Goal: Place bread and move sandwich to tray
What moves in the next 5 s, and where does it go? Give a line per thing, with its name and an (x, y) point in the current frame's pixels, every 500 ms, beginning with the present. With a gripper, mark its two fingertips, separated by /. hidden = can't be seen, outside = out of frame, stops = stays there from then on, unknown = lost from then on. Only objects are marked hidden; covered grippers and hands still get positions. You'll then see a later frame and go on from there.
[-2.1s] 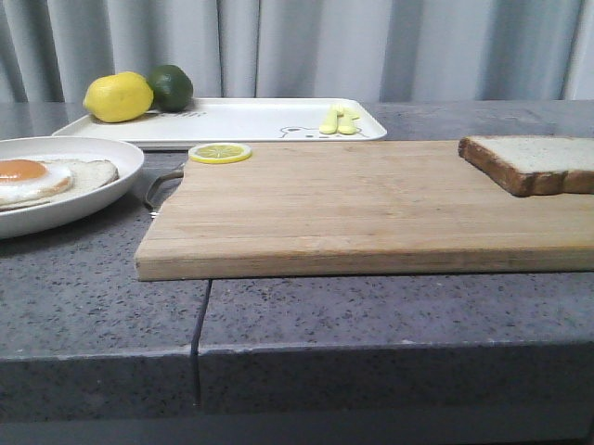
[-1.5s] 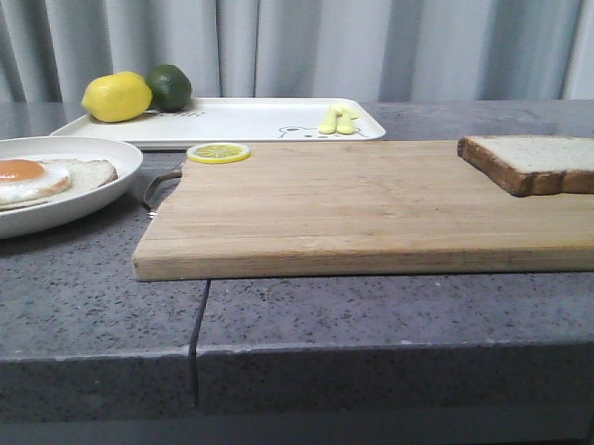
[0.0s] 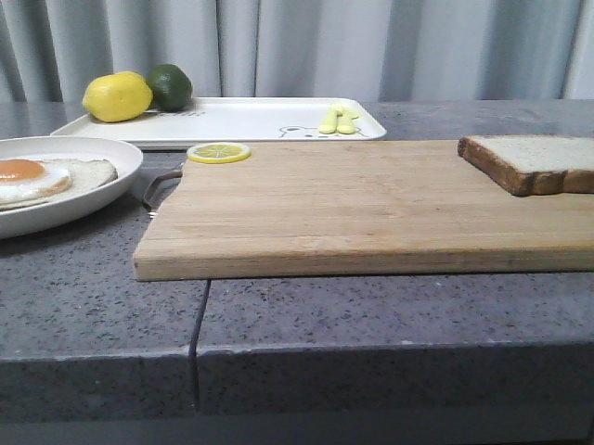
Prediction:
bread slice with brown crust: (536, 164) (536, 164) (536, 164) (535, 163) (463, 99) (392, 35) (265, 8) (116, 41) (35, 85) (33, 122) (32, 124)
robot's right gripper: outside outside outside outside outside outside outside outside/(226, 2) (85, 52)/(99, 68) (85, 97)/(98, 111) (82, 99)/(95, 113)

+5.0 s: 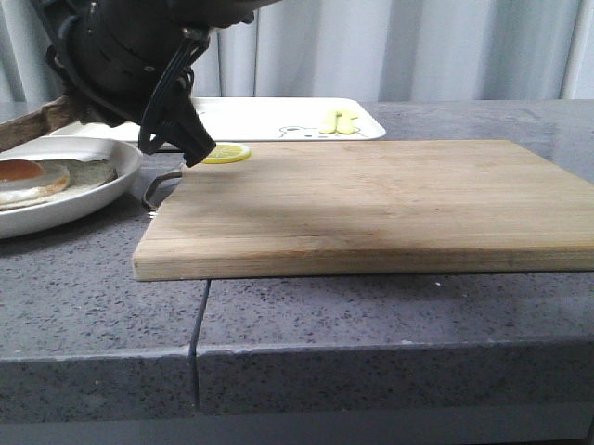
bread slice with brown crust: (32, 124) (30, 140) (37, 146) stops
robot's right gripper: (82, 99)/(95, 113) (65, 113)/(90, 134) (70, 99)/(128, 148) outside outside outside outside stops

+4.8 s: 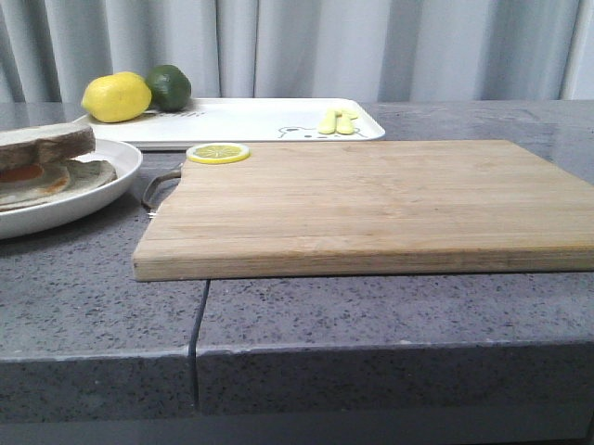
bread slice with brown crust: (37, 146) (37, 146) (37, 146) (37, 146) (37, 146) (37, 146) (37, 146) (37, 146) (37, 146) (35, 147) (36, 129)
round white plate: (51, 185) (51, 185) (51, 185) (51, 185) (51, 185) (51, 185) (51, 185) (51, 185) (51, 185) (48, 187) (49, 170)
fried egg: (25, 181) (25, 181) (25, 181) (25, 181) (25, 181) (25, 181) (25, 181) (25, 181) (25, 181) (22, 183) (24, 166)
pale bread slice: (46, 185) (46, 185) (46, 185) (46, 185) (46, 185) (46, 185) (46, 185) (46, 185) (46, 185) (43, 187) (45, 170)

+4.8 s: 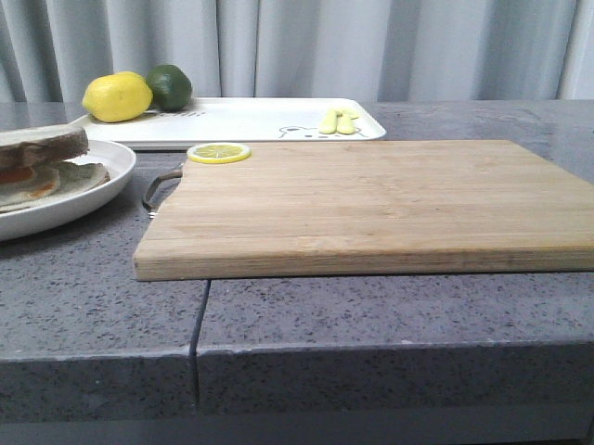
bread slice with brown crust: (32, 147) (43, 88) (54, 28) (94, 17) (146, 26) (172, 48) (187, 75) (200, 81) (200, 91) (203, 94) (207, 94)
round white plate: (46, 188) (59, 129) (72, 69) (112, 52) (163, 53) (188, 71) (202, 96) (215, 101) (215, 110) (216, 113) (216, 115)
fried egg: (19, 184) (36, 122) (53, 60) (101, 43) (163, 45) (190, 64) (203, 90) (216, 96) (216, 105) stops
pale bread slice: (41, 188) (56, 127) (71, 66) (115, 49) (171, 51) (197, 69) (210, 94) (223, 99) (221, 108) (221, 112) (222, 114)
robot's left gripper: outside outside outside (8, 24)/(10, 22) (110, 30)/(111, 29) (159, 54)/(160, 53) (168, 77)/(170, 76) (182, 83)/(183, 82) (184, 98)/(185, 96) (186, 98)/(187, 97) (181, 103)/(198, 83)

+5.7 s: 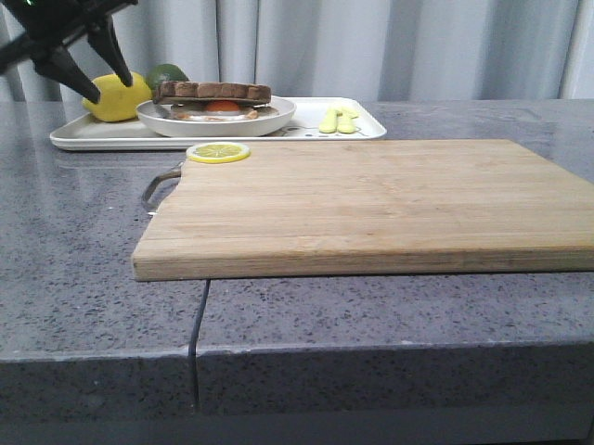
robot's left gripper: (148, 77)/(171, 62) outside outside outside outside outside outside outside outside outside outside

